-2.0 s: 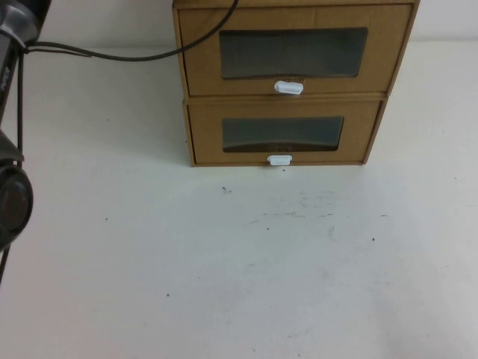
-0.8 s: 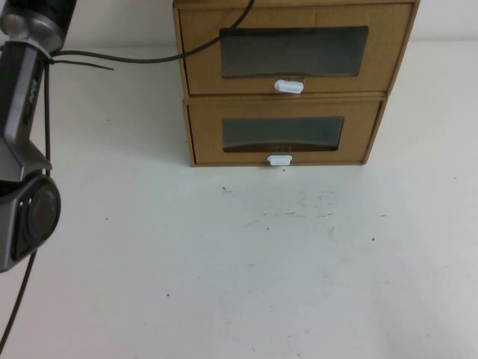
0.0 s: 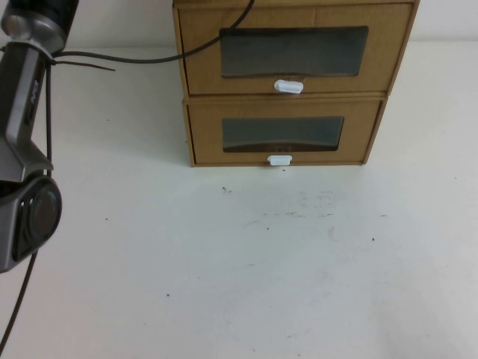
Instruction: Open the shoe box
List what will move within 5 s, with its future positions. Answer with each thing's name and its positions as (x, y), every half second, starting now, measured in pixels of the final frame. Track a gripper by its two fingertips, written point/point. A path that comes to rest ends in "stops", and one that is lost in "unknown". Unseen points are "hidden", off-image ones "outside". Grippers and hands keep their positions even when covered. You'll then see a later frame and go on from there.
right gripper: outside outside (459, 174)/(459, 178) (406, 163)/(406, 169) (345, 144)/(343, 163) (325, 118)/(320, 154) (306, 110)/(301, 146) (292, 107)/(290, 140) (288, 100)/(286, 131) (288, 94)/(285, 123) (288, 87)/(284, 115)

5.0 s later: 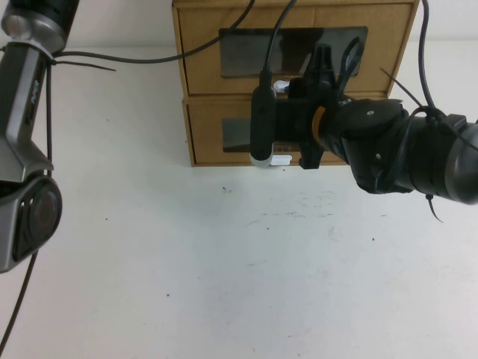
brown cardboard shoe box drawer: (294, 49) (293, 49) (292, 49) (293, 49) (293, 49) (301, 57) (305, 69) (308, 85) (311, 103) (311, 120) (312, 120)
right gripper: (288, 87)/(284, 115) (288, 83)/(285, 104) (288, 80)/(286, 94) (288, 81)/(286, 91) (289, 82)/(287, 92) (298, 93)/(296, 103) (303, 115)/(300, 125) (304, 147)/(302, 157) (305, 183)/(302, 193) (302, 220)/(300, 230) (305, 221)/(302, 233)

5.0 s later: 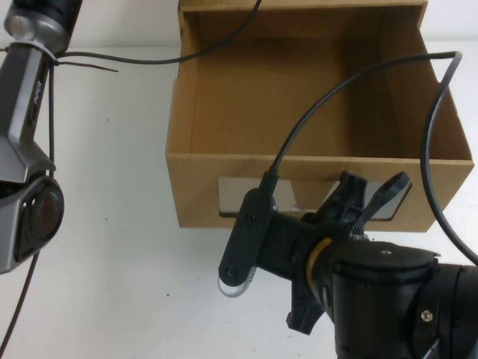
right gripper: (305, 221)/(302, 233) (320, 200)/(291, 281) (358, 203)/(351, 218) outside outside outside outside outside outside outside outside

